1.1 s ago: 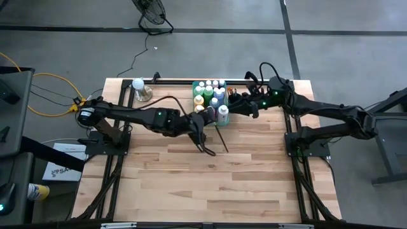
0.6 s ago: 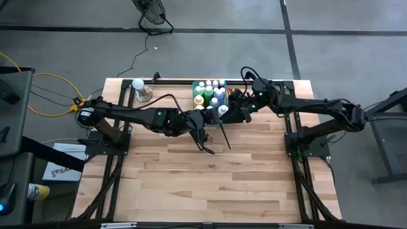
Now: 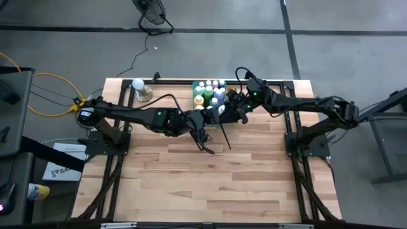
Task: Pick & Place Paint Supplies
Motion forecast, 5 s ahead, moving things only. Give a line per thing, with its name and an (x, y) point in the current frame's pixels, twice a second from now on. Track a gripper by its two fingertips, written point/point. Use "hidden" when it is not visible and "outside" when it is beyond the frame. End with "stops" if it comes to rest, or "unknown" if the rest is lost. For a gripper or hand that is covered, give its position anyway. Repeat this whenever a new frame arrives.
black-handled paintbrush: (224, 130) (229, 114) (234, 98) (238, 85) (236, 84) (234, 88) hidden (233, 99) stops
robot's left gripper: (216, 110)/(216, 110) (216, 108)/(215, 108) (206, 91)/(204, 96) (188, 90)/(190, 97) (183, 99)/(186, 105) (174, 104)/(177, 109) (176, 115)/(176, 121) (165, 114)/(166, 120) (155, 119)/(156, 124) (153, 117)/(154, 121) (152, 114)/(154, 118)
robot's right gripper: (217, 122)/(216, 121) (216, 121)/(216, 121) (218, 105)/(218, 105) (237, 76)/(237, 76) (233, 76)/(234, 75) (233, 84)/(234, 84) (231, 88)/(234, 86) (232, 106)/(235, 104) (232, 122)/(231, 120) (247, 128)/(246, 125) (256, 125)/(256, 122)

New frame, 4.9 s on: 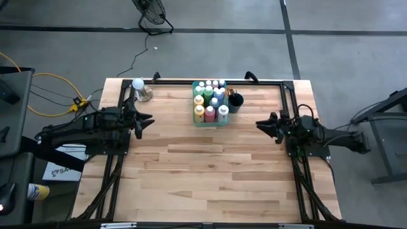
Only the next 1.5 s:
robot's left gripper: (152, 115)/(154, 119) (159, 118)/(161, 121) (162, 120)/(163, 125) (162, 121)/(163, 126)

